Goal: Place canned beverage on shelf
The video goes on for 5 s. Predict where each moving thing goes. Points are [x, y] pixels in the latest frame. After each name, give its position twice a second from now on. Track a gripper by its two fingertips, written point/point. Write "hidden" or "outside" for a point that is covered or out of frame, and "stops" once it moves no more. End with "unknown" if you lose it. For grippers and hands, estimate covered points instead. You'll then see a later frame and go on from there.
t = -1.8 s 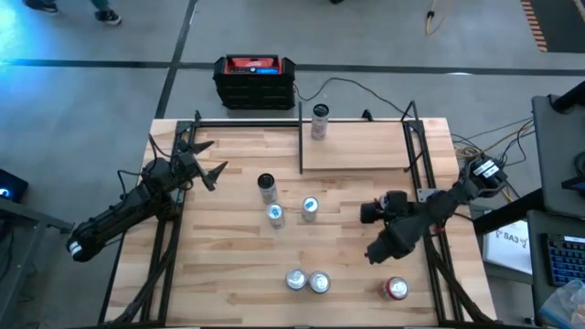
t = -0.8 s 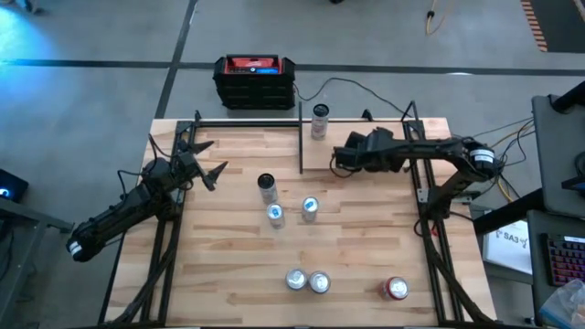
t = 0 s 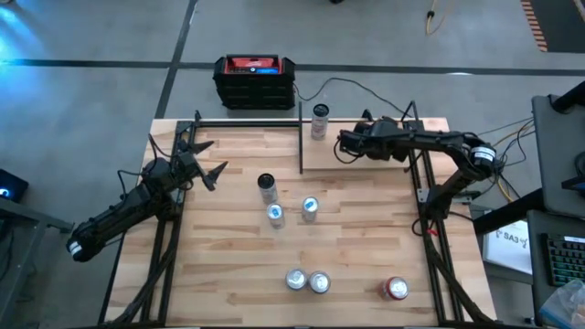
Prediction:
robot's right gripper: [376, 131]/[391, 139] [382, 122]/[397, 132] [385, 115]/[400, 124] [386, 116]/[400, 125] [386, 113]/[401, 121] [387, 113]/[401, 121] [385, 113]/[401, 122] [381, 117]/[399, 126] [379, 130]/[398, 138] [377, 170]/[399, 176] [382, 201]/[405, 204]

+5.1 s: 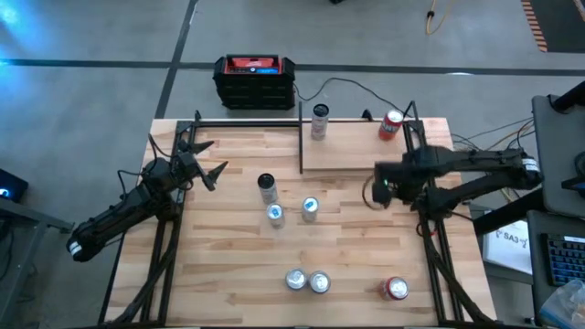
red soda can: [394, 289] [394, 289] [394, 289] [394, 289] [393, 289] [390, 289] [387, 289] [377, 292] [381, 283] hidden hidden
robot's right gripper: [384, 209]/[407, 211] [391, 255]/[414, 253] [387, 281]/[410, 276] [387, 295]/[409, 287] [387, 297]/[406, 289] [385, 294]/[401, 286] [388, 299]/[395, 282] [386, 306]/[383, 284] [394, 291]/[389, 270] [387, 285]/[381, 265] [382, 284]/[380, 258]

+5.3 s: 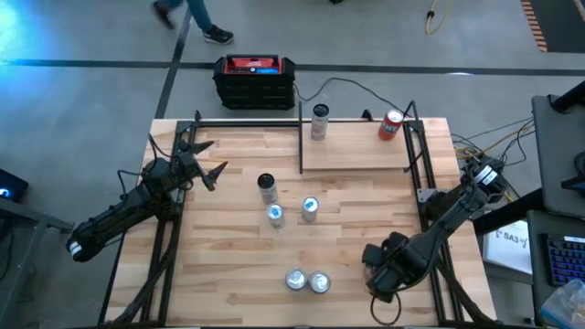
robot's right gripper: [377, 283]/[386, 259] [370, 268]/[397, 270] [366, 256]/[387, 274] [365, 251]/[384, 271] [367, 253]/[384, 272] [365, 255]/[382, 265] [361, 259]/[380, 259] [361, 257]/[379, 258] [362, 257]/[380, 258] [362, 257]/[380, 258] [367, 257]/[386, 260]

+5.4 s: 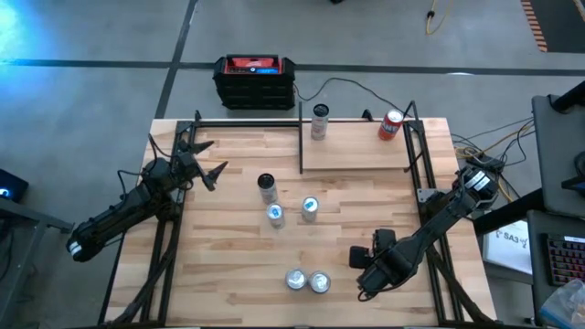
robot's right gripper: [365, 259]/[384, 262] [363, 259]/[386, 262] [363, 261]/[387, 264] [368, 268]/[393, 272] [365, 259]/[389, 259] [363, 253]/[386, 253] [363, 252]/[383, 253] [366, 248]/[384, 248] [362, 239]/[380, 239] [353, 200]/[372, 203] [353, 167]/[369, 174]

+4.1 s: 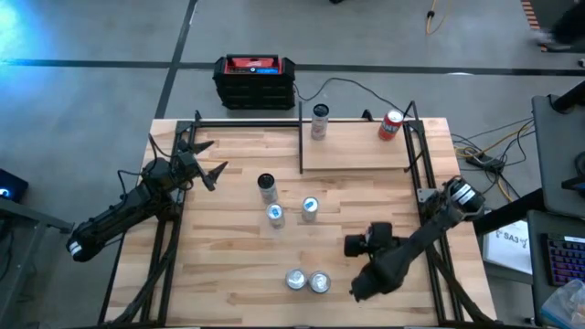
robot's right gripper: [361, 234]/[379, 235] [353, 192]/[370, 196] [354, 163]/[370, 170] [355, 147]/[370, 155] [350, 139]/[366, 146] [344, 138]/[361, 144] stops

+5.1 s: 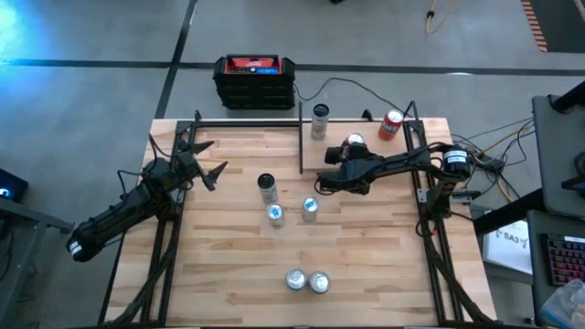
red soda can: [353, 146] [353, 146] [368, 151] [380, 151] [387, 149] [392, 147] [393, 147] stops
robot's right gripper: [345, 141]/[362, 145] [345, 142]/[362, 144] [362, 145]/[379, 150] [372, 146]/[389, 153] [381, 142]/[397, 151] [386, 140]/[401, 149] [386, 139]/[401, 149] [385, 139]/[401, 148] [386, 139]/[401, 148] [387, 139]/[402, 148] [383, 142]/[402, 152]

